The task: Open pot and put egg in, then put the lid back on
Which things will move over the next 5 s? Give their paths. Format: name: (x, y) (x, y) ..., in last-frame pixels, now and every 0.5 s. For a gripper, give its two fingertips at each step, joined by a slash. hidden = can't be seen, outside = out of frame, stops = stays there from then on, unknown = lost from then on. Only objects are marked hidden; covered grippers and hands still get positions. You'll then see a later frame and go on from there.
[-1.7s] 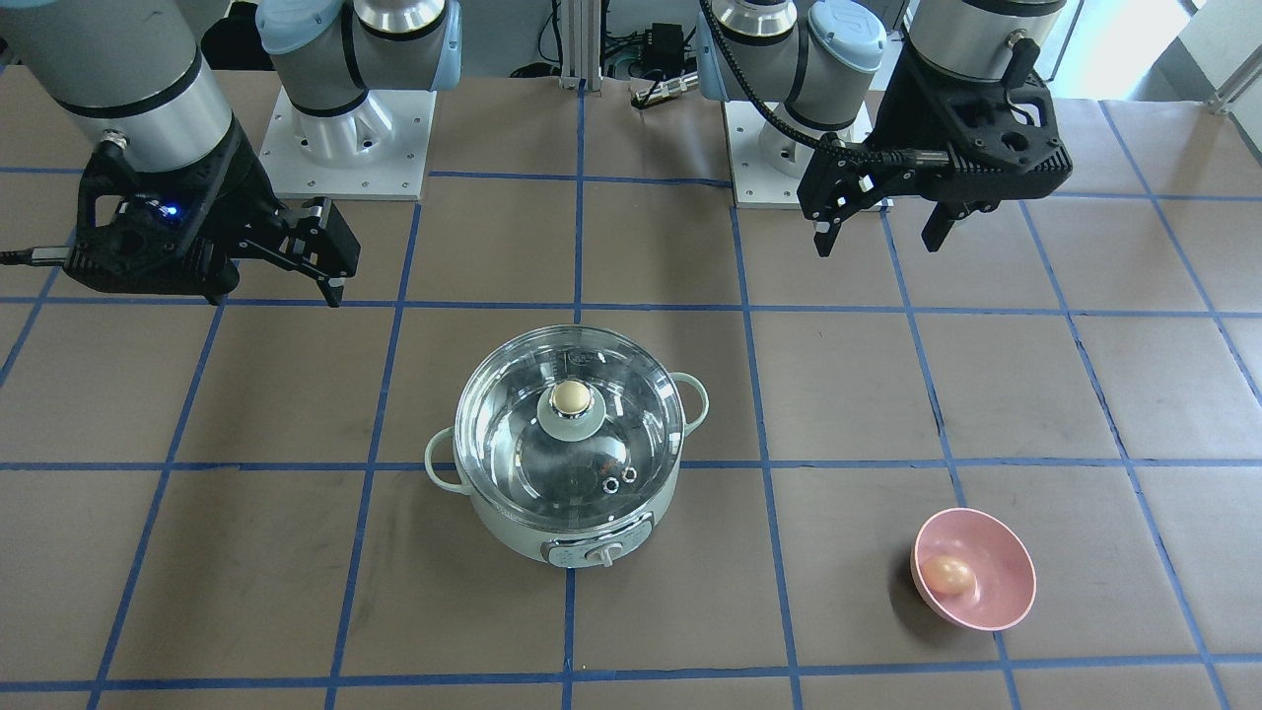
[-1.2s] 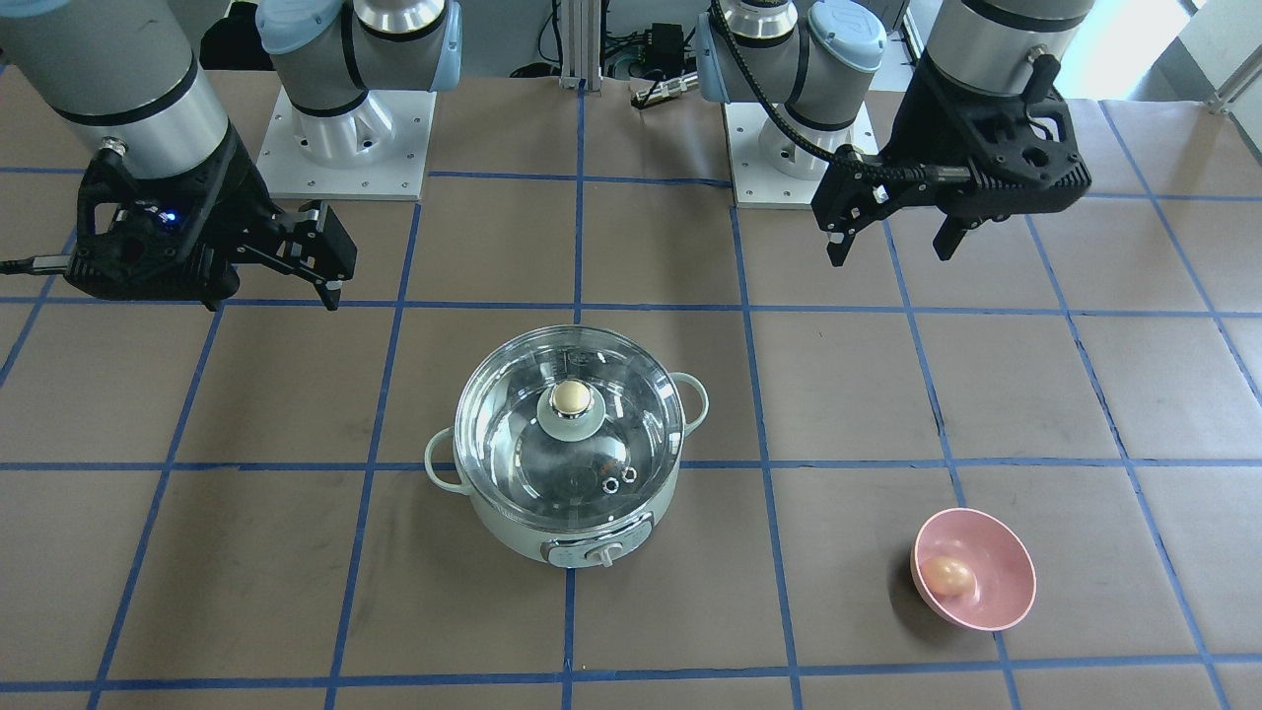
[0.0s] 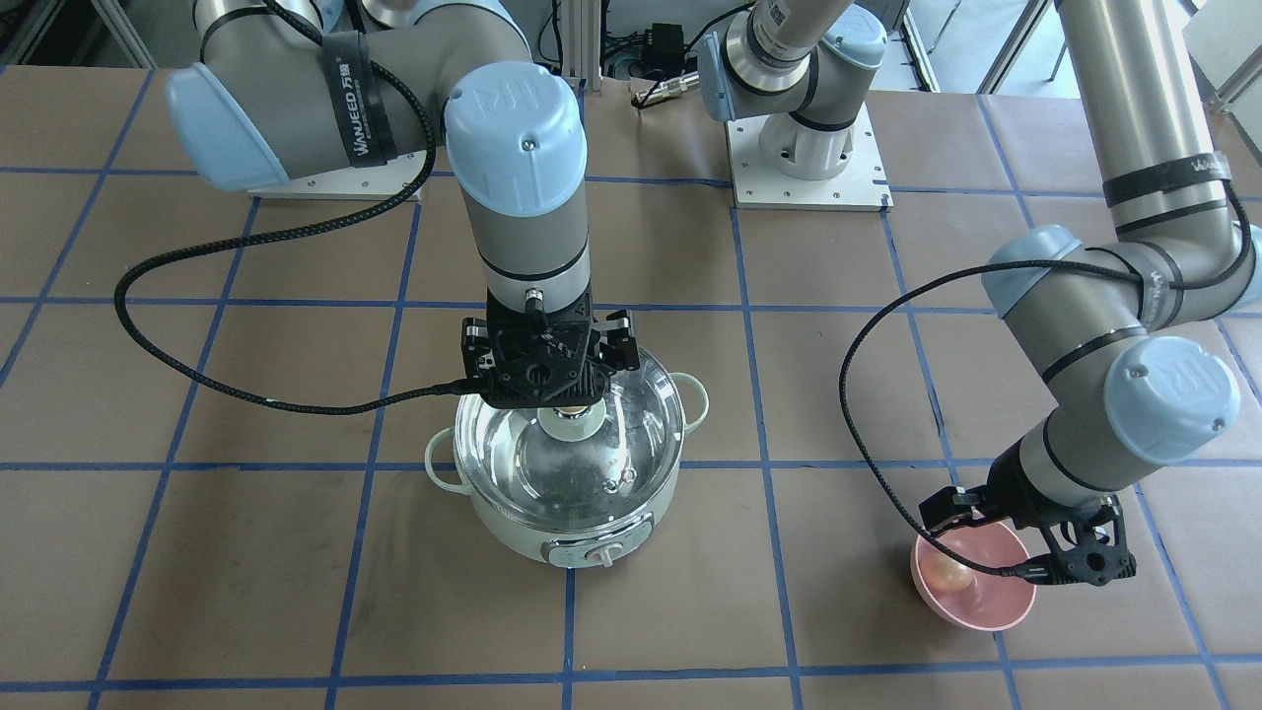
glass pot lid with knob: (570, 420) (570, 420) (571, 420) (573, 420) (539, 415) (413, 395) (286, 375) (196, 361) stops
robot's left gripper: (1011, 521)/(934, 529) (1004, 540)/(929, 548) (1005, 547)/(930, 554) (1007, 549)/(932, 556) (1008, 553)/(934, 561) (1000, 562)/(928, 569) (996, 563)/(924, 571) (992, 563)/(921, 570) (989, 564)/(918, 568) (989, 569)/(919, 567) (988, 570)/(928, 568)
robot's right gripper: (601, 384)/(512, 388) (605, 396)/(520, 398) (607, 400)/(525, 402) (594, 403)/(549, 404) (592, 395)/(546, 398) (478, 369)/(425, 372) (269, 337)/(210, 339) (219, 324)/(158, 327) stops

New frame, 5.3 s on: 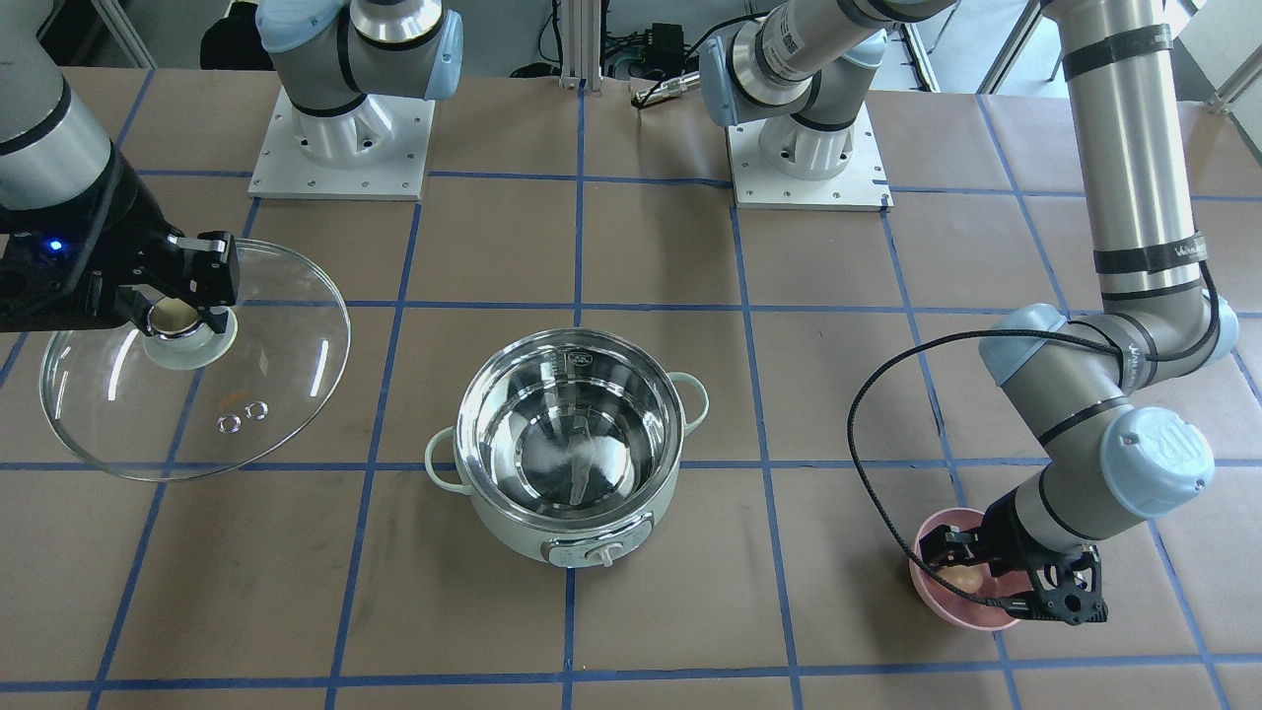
glass pot lid with knob: (195, 359) (198, 357) (200, 355) (203, 353) (203, 353) (203, 353) (200, 353) (236, 355) (282, 357) (332, 361) (444, 386)
brown egg: (960, 576) (965, 564) (970, 552) (971, 540) (822, 500) (673, 460) (581, 470) (550, 463) (531, 447) (513, 432) (513, 432)
robot's left gripper: (981, 570)/(922, 567) (970, 571)/(917, 568) (967, 570)/(921, 568) (986, 535)/(935, 535) (822, 488)/(767, 494) (635, 429)/(579, 437) (581, 420)/(528, 427) (593, 408)/(512, 415) (701, 345)/(613, 352) (827, 234)/(737, 235) (895, 218)/(798, 212)
robot's right gripper: (221, 324)/(161, 326) (225, 322)/(165, 324) (226, 321)/(167, 323) (227, 320)/(168, 323) (227, 320)/(168, 323) (227, 320)/(168, 322) (226, 320)/(167, 322) (222, 319)/(163, 320) (227, 314)/(168, 317) (362, 321)/(305, 330) (518, 347)/(467, 357)

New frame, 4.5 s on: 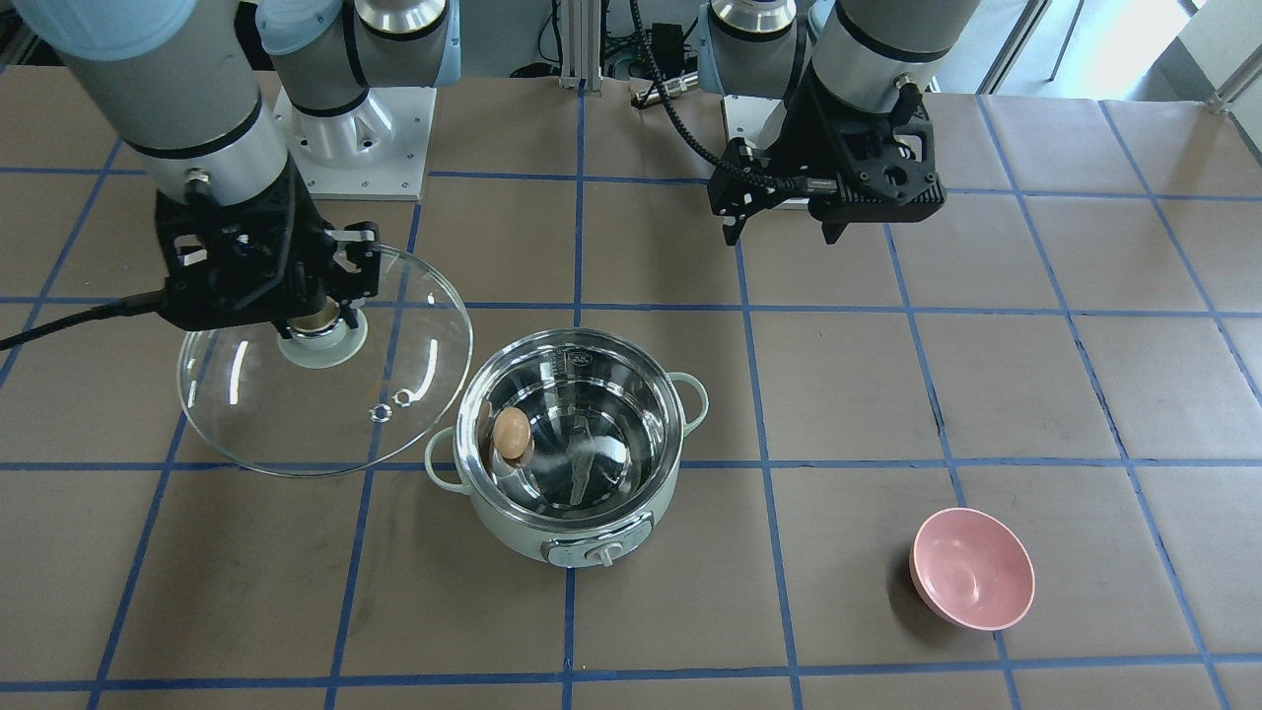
glass pot lid with knob: (325, 359) (437, 385) (550, 410) (572, 416) stops
robot's left gripper: (822, 238)/(732, 240) (892, 218)/(795, 212) (918, 228)/(816, 222) stops
robot's right gripper: (351, 321)/(294, 329) (510, 344)/(459, 355) (592, 379)/(546, 390) stops

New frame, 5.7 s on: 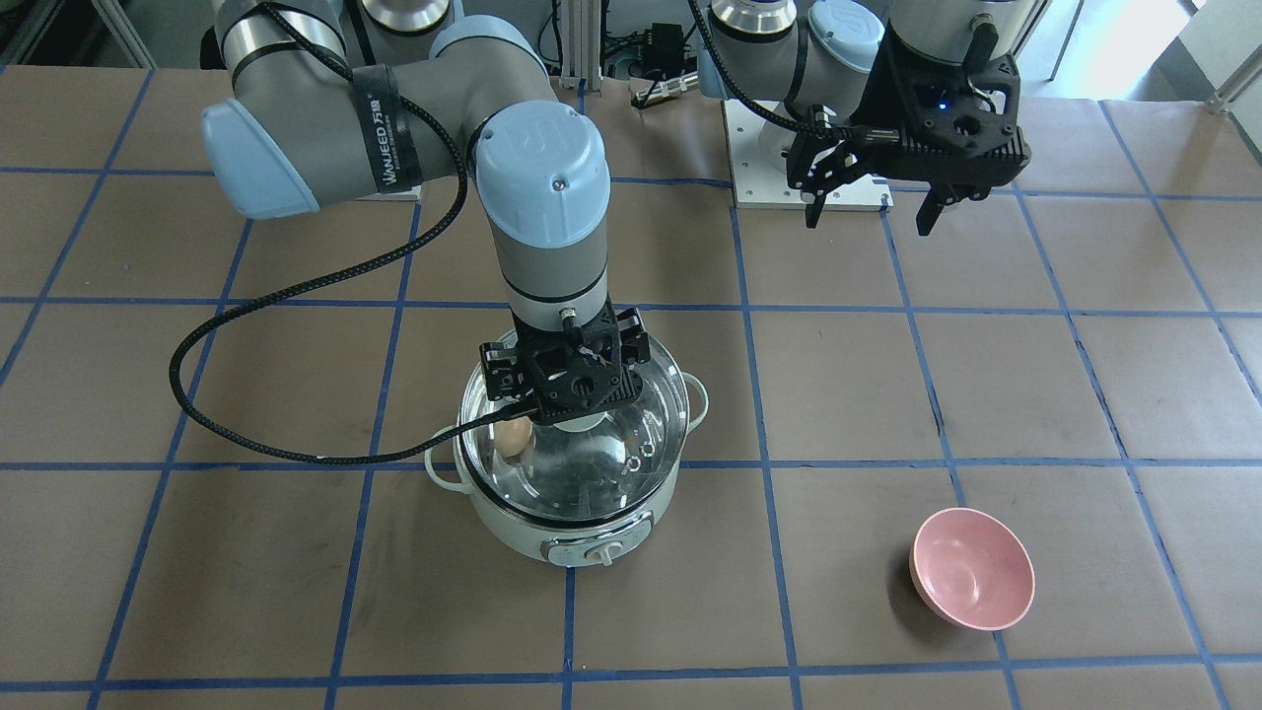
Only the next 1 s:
robot's right gripper: (611, 381)/(528, 401) (566, 359)/(476, 375) (431, 348)/(328, 348)

